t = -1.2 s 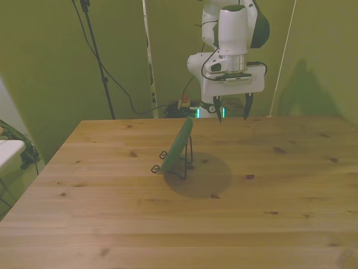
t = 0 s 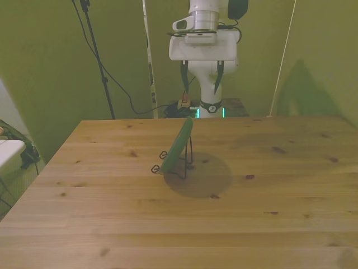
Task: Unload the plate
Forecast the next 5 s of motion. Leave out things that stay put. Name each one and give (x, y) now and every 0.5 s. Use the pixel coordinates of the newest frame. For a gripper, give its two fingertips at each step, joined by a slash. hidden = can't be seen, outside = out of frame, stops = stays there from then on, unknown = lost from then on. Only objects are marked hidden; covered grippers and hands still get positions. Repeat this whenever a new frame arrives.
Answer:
green plate: (176, 146) (176, 146) (176, 146) (176, 146) (176, 146) (177, 146) (177, 146) (178, 143) (179, 137) (189, 116) (201, 92)
gripper: (191, 92)/(216, 93) (168, 94)/(193, 90) (162, 101)/(187, 95) (171, 116)/(198, 110) (174, 126)/(201, 119) (182, 128)/(202, 122) (189, 127)/(200, 124) (193, 125)/(197, 124) (197, 116)/(197, 116) (199, 93)/(199, 93) (219, 71)/(219, 71)

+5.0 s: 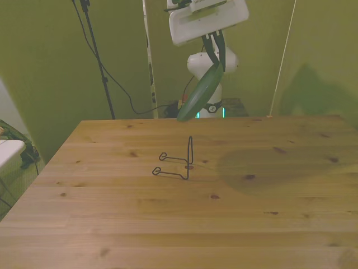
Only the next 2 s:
green plate: (201, 92) (216, 121) (227, 192) (228, 220) (228, 227)
gripper: (219, 71)/(219, 71) (241, 89)/(241, 89) (254, 168)/(254, 168) (267, 208)/(267, 208) (269, 222)/(269, 222)

